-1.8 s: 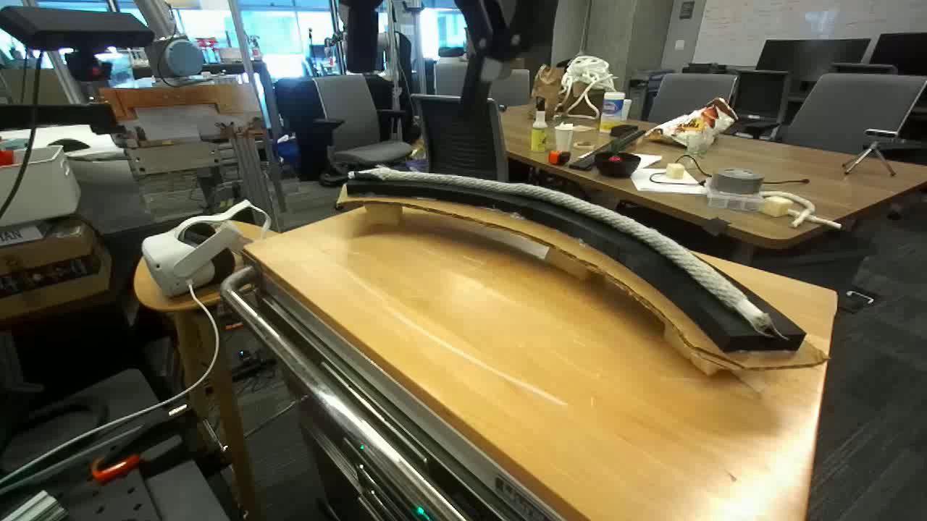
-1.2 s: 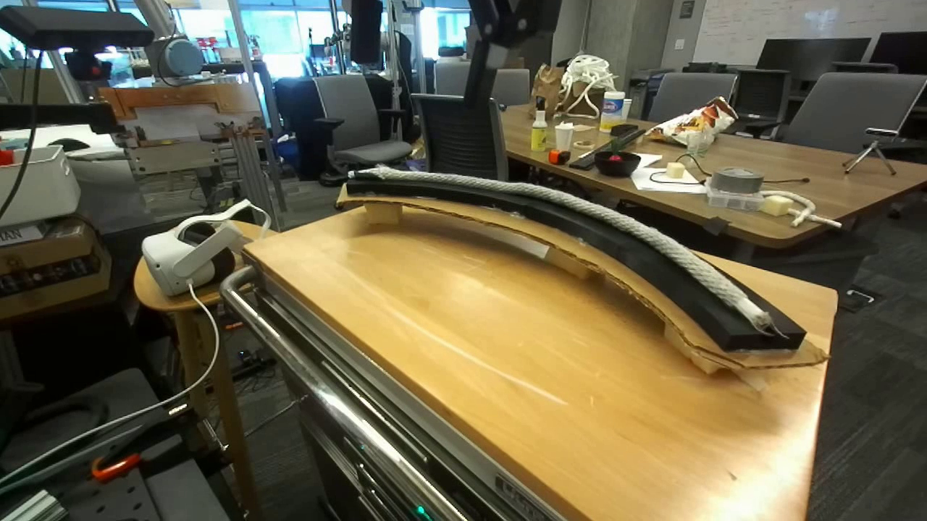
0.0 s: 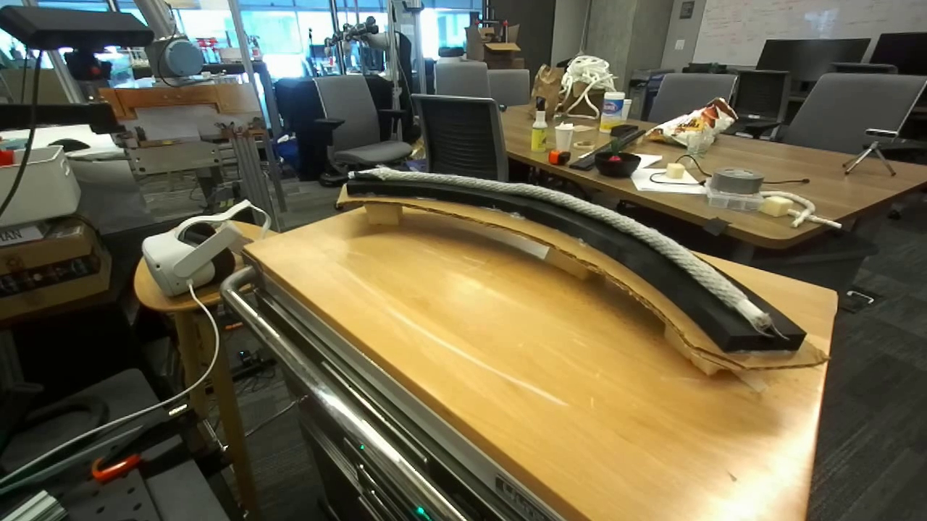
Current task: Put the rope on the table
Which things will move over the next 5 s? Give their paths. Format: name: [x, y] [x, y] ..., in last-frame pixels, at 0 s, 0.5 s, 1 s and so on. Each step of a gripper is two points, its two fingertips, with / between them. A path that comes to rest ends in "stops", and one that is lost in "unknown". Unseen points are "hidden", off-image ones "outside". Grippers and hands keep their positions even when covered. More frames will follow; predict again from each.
gripper: outside outside outside outside/[343, 6] [418, 57]/[351, 64] [421, 83]/[354, 90] [416, 129]/[366, 137] [408, 120]/[367, 131] [420, 144]/[377, 159] [405, 164]/[373, 176] [396, 174]/[386, 178]

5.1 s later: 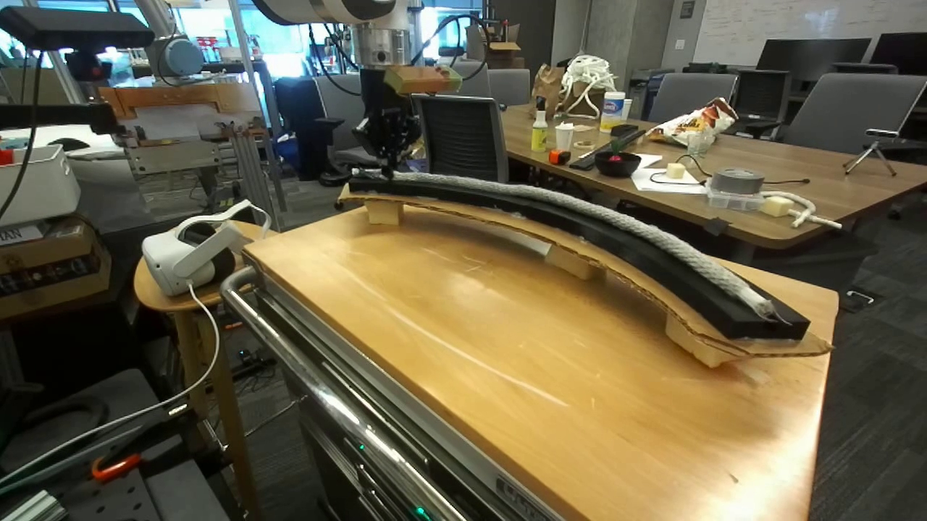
white braided rope: [582, 205] [578, 205] [559, 202] [539, 199] [529, 198] stops
gripper: [392, 177]/[389, 179] [389, 173]/[387, 174] [364, 138]/[361, 139] [336, 195]/[332, 194] [348, 214]/[332, 212] [372, 174]/[320, 181] [386, 150]/[330, 164] [426, 141]/[388, 166] [437, 140]/[403, 166] [523, 142]/[484, 174] [533, 154]/[490, 185]

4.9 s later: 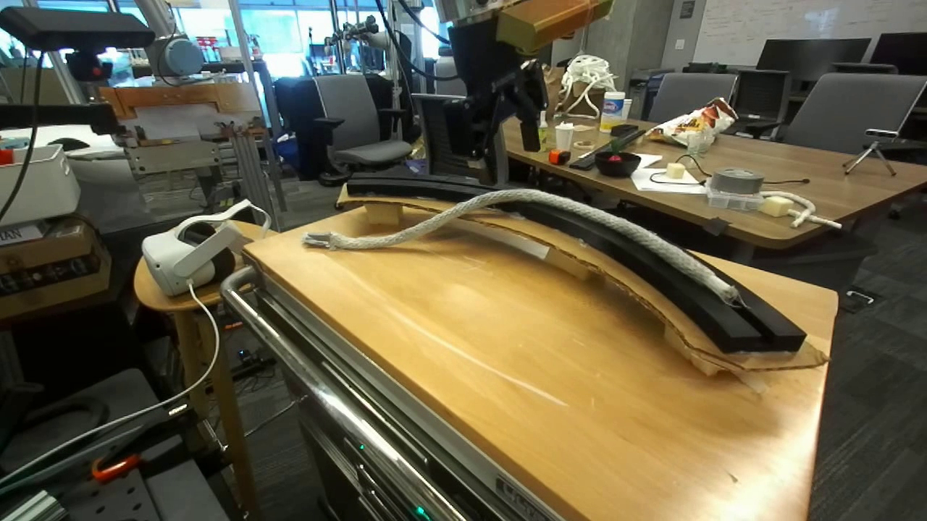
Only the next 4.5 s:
white braided rope: [529, 198] [529, 198] [529, 198] [529, 198] [531, 198] [534, 197] [543, 205] [550, 222] [524, 248] [504, 269]
gripper: [531, 154]/[491, 185] [540, 161]/[494, 192] [571, 162]/[526, 191] [572, 175]/[527, 195] [568, 205]/[542, 215] [558, 209]/[552, 211] [564, 208]/[558, 210] [538, 229]/[531, 229] [489, 258]/[482, 257] [502, 271]/[489, 270]

